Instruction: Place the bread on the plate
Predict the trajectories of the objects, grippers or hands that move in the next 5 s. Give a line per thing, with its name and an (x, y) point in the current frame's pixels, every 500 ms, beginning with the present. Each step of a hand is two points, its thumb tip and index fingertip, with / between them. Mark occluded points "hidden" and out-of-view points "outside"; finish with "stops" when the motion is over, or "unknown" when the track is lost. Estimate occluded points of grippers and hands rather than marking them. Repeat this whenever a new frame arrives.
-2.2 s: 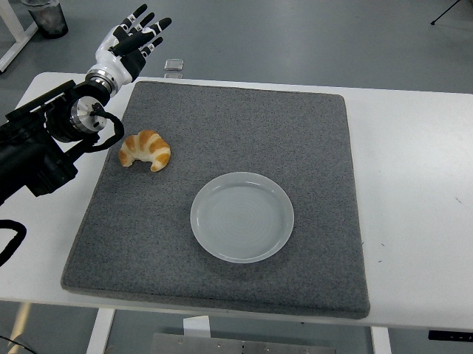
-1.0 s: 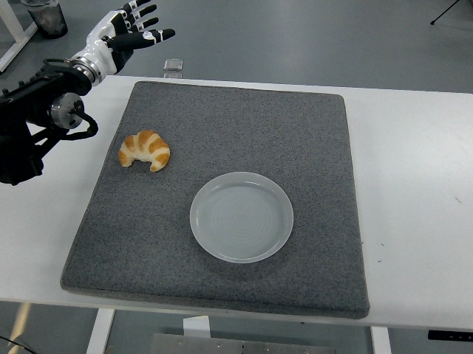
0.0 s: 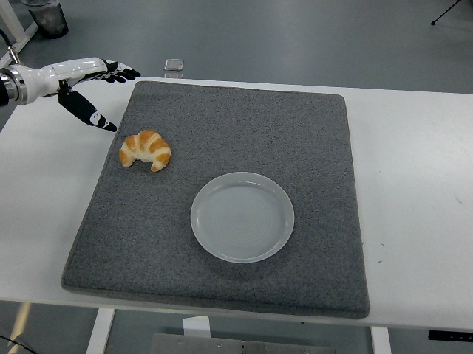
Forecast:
croissant bread: (146, 150) (146, 150) (146, 150) (146, 150) (146, 150) (146, 150) (146, 148) (148, 144) (151, 119) (158, 66) (195, 48)
white and black robot hand: (116, 130)/(140, 74) (112, 142)/(133, 91) (129, 156)/(149, 107) (141, 164)/(160, 116) (145, 165)/(164, 119) (152, 165)/(169, 129) (151, 162)/(166, 138) (152, 157)/(167, 137) (156, 131)/(171, 111) (163, 81)/(180, 56) (196, 65)/(221, 38)

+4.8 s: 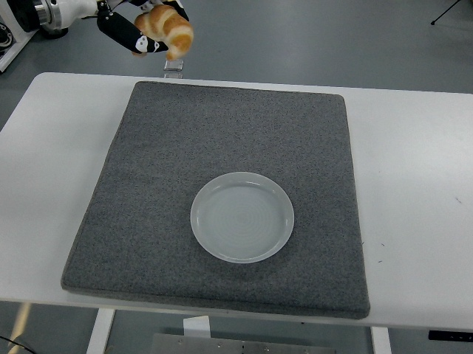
croissant bread: (164, 31) (238, 71) (267, 152) (250, 188) (246, 204) (245, 210) stops
white and black robot hand: (168, 48)/(188, 21) (233, 88)/(266, 62) (259, 165)/(295, 150) (245, 198)/(277, 189) (241, 213)/(271, 207) (238, 219)/(268, 213) (235, 221)/(271, 211) (232, 221)/(289, 190) (248, 181)/(296, 134) (258, 72)/(268, 7) (202, 19)/(186, 1)

